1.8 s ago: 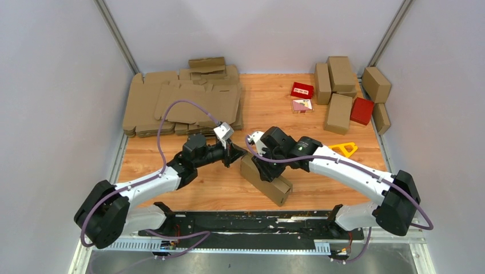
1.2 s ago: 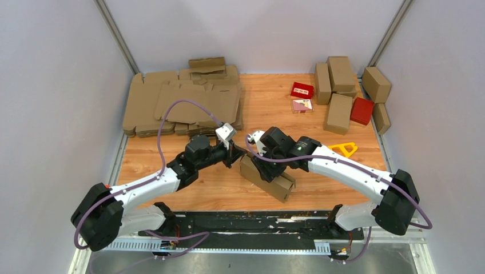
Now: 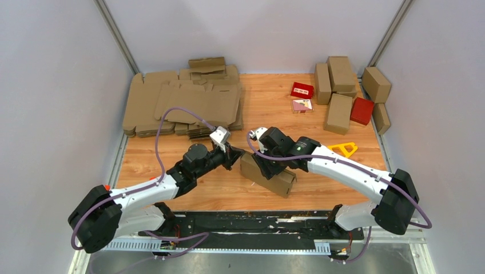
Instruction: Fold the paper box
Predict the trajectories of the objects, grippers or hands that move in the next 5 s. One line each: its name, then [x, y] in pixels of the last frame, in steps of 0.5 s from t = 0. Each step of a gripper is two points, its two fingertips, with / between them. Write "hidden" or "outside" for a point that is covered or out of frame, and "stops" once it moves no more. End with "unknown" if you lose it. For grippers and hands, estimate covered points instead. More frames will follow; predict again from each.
robot's right gripper: [264, 174]/[273, 166] [265, 174]/[273, 168] [265, 174]/[273, 169] [265, 174]/[274, 167] [267, 174]/[283, 162] [293, 174]/[308, 171] [297, 176]/[306, 176] [298, 175]/[300, 175] [299, 174]/[300, 174] stops

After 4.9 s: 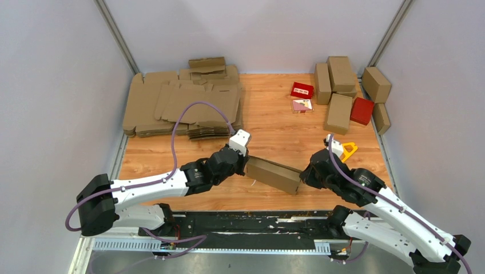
robot's left gripper: [249, 157]/[249, 157] [249, 157]/[249, 157] [249, 157]/[249, 157] [249, 158]/[249, 158] [249, 158]/[249, 158] [251, 158]/[251, 158] [251, 158]/[251, 158] [252, 158]/[252, 158] [235, 161]/[240, 164] [242, 149]/[257, 154] [249, 146]/[261, 148]
robot's right gripper: [302, 175]/[302, 176] [299, 180]/[307, 181] [293, 173]/[310, 172] [293, 168]/[295, 168] [292, 179]/[297, 178] [276, 179]/[296, 169] [272, 187]/[287, 173] [282, 182]/[287, 178] stops

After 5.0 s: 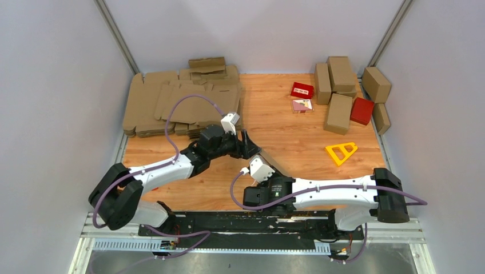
brown cardboard box: [274, 174] [274, 174] [274, 174] [275, 174] [276, 175] [276, 175] [276, 175] [276, 175] [277, 175] [282, 171] [290, 163]
robot's right gripper: [283, 180]/[287, 177] [283, 180]/[287, 177] [283, 179]/[286, 176] [277, 182]/[286, 173] [291, 174]/[292, 174] [295, 186]/[296, 185] [293, 185]/[294, 185] [295, 187]/[296, 187] [276, 175]/[300, 165] [277, 175]/[287, 170] [282, 167]/[289, 163]

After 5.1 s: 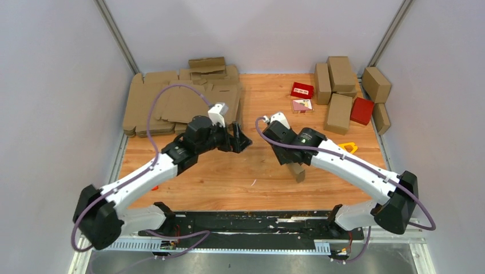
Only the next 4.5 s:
brown cardboard box: [292, 160] [334, 102] [356, 103] [349, 109] stops
robot's left gripper: [235, 138]/[251, 141] [222, 140]/[240, 144] [223, 142]/[241, 146] [222, 142]/[240, 146] [221, 143]/[239, 148] [208, 137]/[227, 142] [181, 140]/[202, 143] [161, 146]/[181, 145] [164, 139]/[184, 139] [163, 136]/[183, 136]
robot's right gripper: [285, 155]/[293, 152] [323, 110]/[330, 108] [345, 103]/[349, 101] [334, 108]/[342, 103] [317, 109]/[335, 100] [296, 124]/[320, 121] [312, 135]/[336, 138] [317, 139]/[334, 140] [320, 133]/[339, 134] [318, 134]/[341, 134]

